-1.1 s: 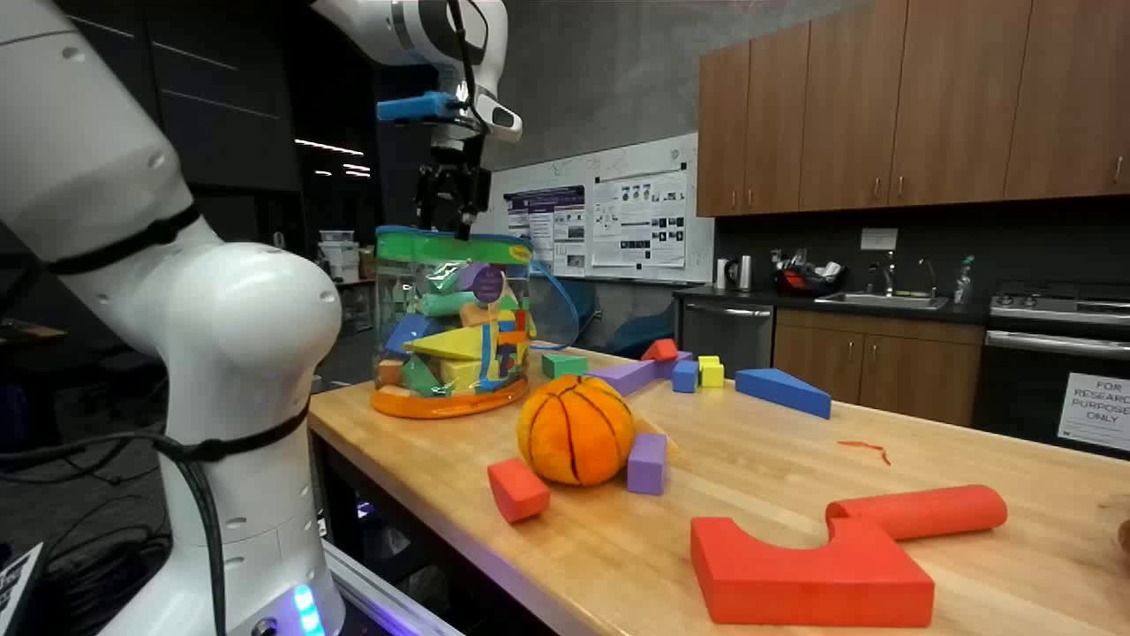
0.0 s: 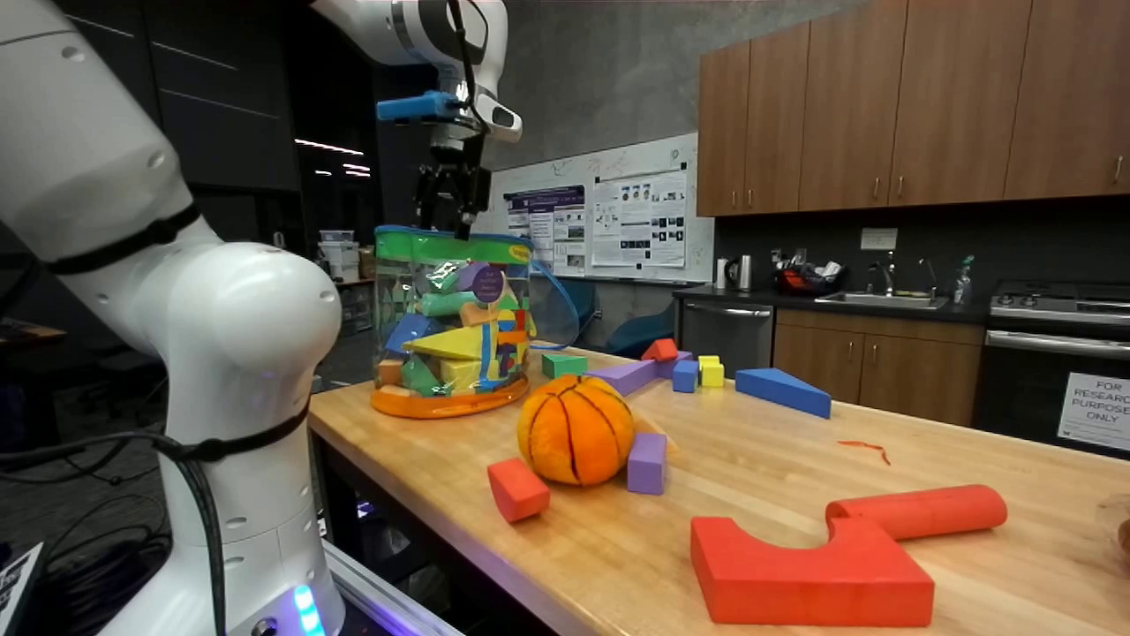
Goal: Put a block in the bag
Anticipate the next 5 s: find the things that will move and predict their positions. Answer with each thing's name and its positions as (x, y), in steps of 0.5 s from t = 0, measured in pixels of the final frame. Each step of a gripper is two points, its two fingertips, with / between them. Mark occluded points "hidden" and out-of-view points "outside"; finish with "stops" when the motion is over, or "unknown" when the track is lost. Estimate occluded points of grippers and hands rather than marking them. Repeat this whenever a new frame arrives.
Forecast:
gripper: (460, 241)/(424, 235) (461, 225)/(426, 220) (496, 158)/(461, 154) (587, 173)/(553, 159) (673, 249)/(632, 223) (746, 325)/(696, 292) (765, 366)/(716, 330) (752, 356)/(706, 321) (784, 394)/(741, 358) (875, 499)/(829, 451) (949, 536)/(895, 484)

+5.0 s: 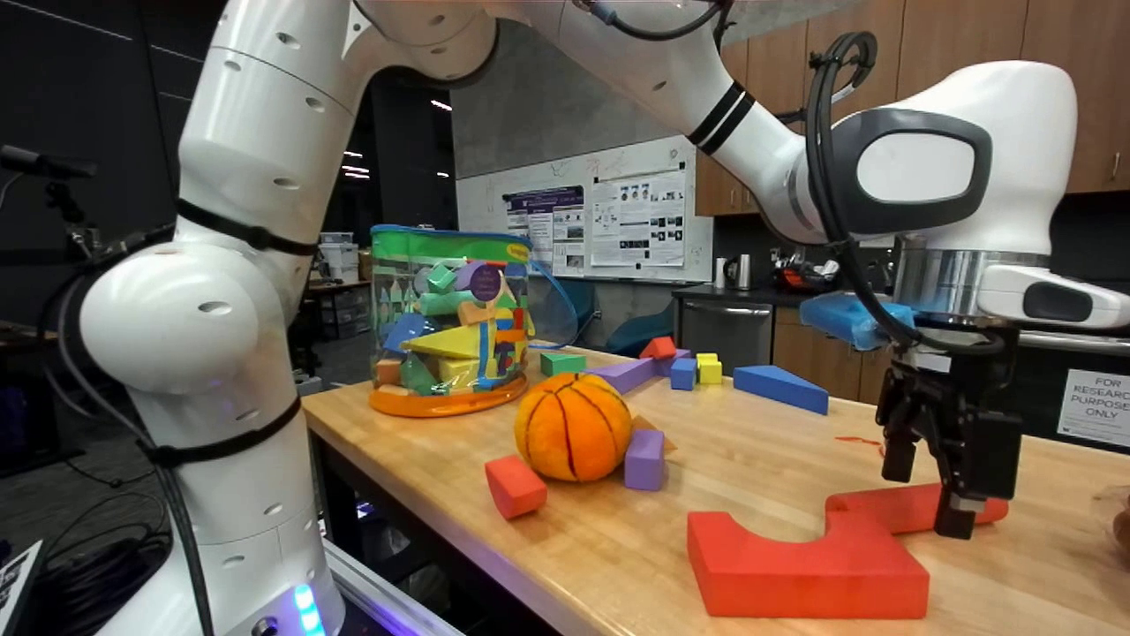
red cylinder block: (916, 511) (918, 511) (922, 513) (926, 515) (908, 480) (887, 373) (828, 235) (731, 131) (625, 107) (559, 119) (508, 141)
gripper: (949, 536)/(895, 484) (903, 494)/(859, 451) (922, 520)/(876, 472) (916, 551)/(879, 505) (907, 524)/(889, 503) (889, 403)/(867, 389) (838, 241)/(817, 236) (741, 137)/(722, 139) (632, 113)/(616, 118) (563, 129)/(549, 137) (519, 145)/(507, 154)

